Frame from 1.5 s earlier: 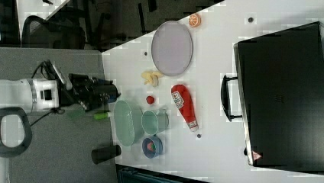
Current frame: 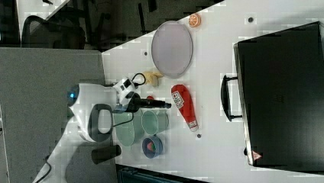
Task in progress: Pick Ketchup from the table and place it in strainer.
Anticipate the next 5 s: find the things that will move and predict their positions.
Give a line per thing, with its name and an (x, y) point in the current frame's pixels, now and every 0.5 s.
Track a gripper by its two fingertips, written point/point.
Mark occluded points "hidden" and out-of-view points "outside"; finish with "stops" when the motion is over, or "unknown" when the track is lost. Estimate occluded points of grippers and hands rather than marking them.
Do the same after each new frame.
red ketchup bottle: (184, 106) (184, 106) (182, 106) (171, 105) (160, 105) (143, 111) (125, 118) (107, 125) (112, 125) (124, 124) (129, 123)
black robot gripper: (171, 106)/(165, 104) (177, 97)/(172, 96) (184, 99)/(179, 98) (177, 103)/(171, 101) (171, 107)/(164, 105) (154, 113)/(148, 111) (136, 121)/(130, 119) (117, 128)/(112, 126) (116, 127)/(109, 123) (120, 123)/(110, 118) (126, 120)/(114, 109)

